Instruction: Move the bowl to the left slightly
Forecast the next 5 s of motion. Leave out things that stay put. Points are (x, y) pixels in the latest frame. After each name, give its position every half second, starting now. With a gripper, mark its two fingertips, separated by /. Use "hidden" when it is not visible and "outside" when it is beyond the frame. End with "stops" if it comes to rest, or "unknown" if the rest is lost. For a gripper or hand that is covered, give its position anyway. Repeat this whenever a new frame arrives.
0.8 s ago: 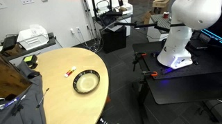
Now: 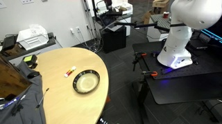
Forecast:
cream bowl with black patterned rim: (86, 82) (86, 82) (86, 82) (86, 82) (86, 82) (86, 82) (86, 82) (87, 81) (87, 81) (83, 87) (80, 90)
gripper: (107, 10)/(110, 13) (81, 28)/(87, 34) (77, 45)/(85, 48) (85, 57)/(91, 59) (84, 56)/(90, 59) (81, 62)/(85, 67) (82, 71)/(86, 74) (84, 74)/(85, 75) (82, 75)/(82, 76) (78, 82)/(78, 82) (73, 84)/(74, 84)

